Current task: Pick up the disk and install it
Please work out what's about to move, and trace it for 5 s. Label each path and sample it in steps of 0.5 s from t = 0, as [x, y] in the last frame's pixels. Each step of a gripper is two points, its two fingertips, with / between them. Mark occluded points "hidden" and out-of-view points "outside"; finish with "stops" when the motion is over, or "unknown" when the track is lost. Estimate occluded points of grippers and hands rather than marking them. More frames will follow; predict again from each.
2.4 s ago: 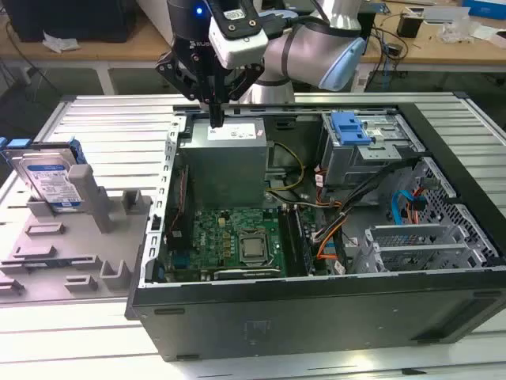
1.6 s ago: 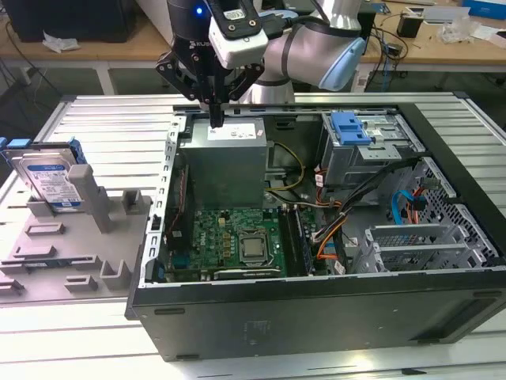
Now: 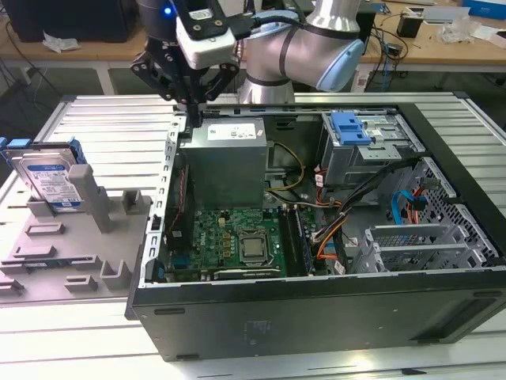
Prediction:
gripper: [198, 125]/[197, 125] [182, 126]/[182, 126] [168, 126]/[168, 126] [157, 125]/[156, 125] [147, 124]/[146, 124] [136, 122]/[136, 122] [126, 120]/[125, 120] [116, 119]/[116, 119] [105, 118]/[105, 118] [94, 117]/[94, 117] [83, 116]/[82, 116]

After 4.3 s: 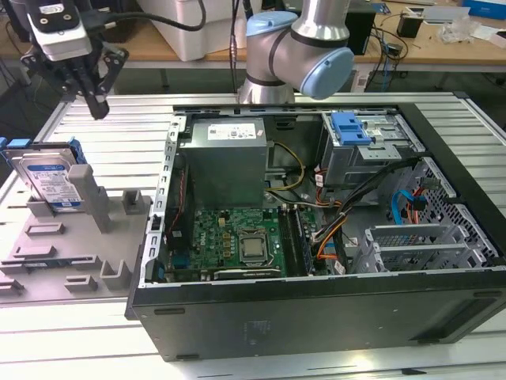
gripper: [98, 117]/[98, 117] [87, 116]/[86, 116] [76, 115]/[75, 115] [62, 114]/[62, 114] [50, 113]/[49, 113] [37, 112]/[37, 112] [28, 111]/[27, 111] [22, 111]/[22, 111] stops

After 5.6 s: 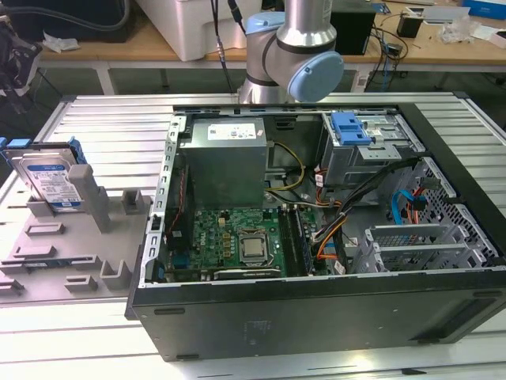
gripper: [22, 111]/[21, 111] [21, 112]/[20, 112] [20, 113]/[20, 113] [20, 113]/[19, 113] [18, 114]/[17, 114] [15, 115]/[15, 115] [13, 116]/[13, 116] [13, 116]/[13, 116] [11, 118]/[11, 118] [10, 120]/[10, 120] [12, 120]/[7, 121]

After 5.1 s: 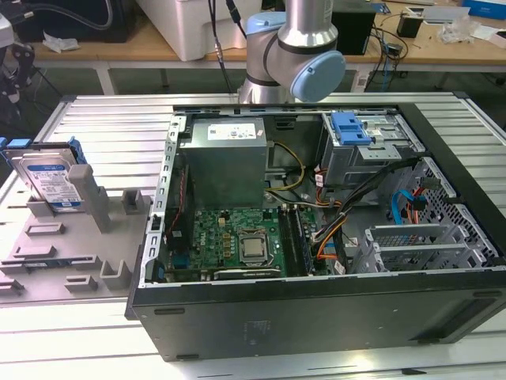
gripper: [12, 120]/[7, 121] [20, 118]/outside [23, 117]/outside [22, 117]/outside [22, 117]/outside [22, 118]/outside [21, 118]/outside [21, 118]/outside [19, 118]/outside stops

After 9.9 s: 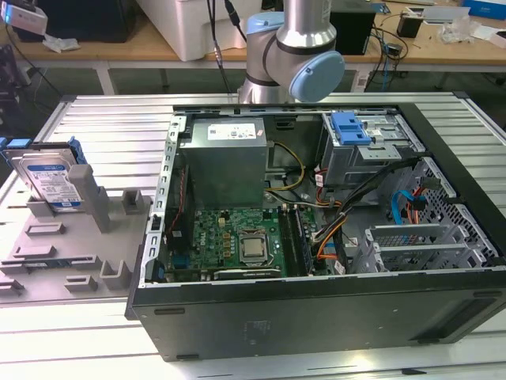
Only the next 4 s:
gripper: [15, 125]/[6, 139] [16, 125]/[6, 139] [16, 126]/[7, 140] [18, 129]/[9, 143] [19, 130]/[10, 145] [20, 132]/[12, 146] [21, 134]/[12, 148] stops

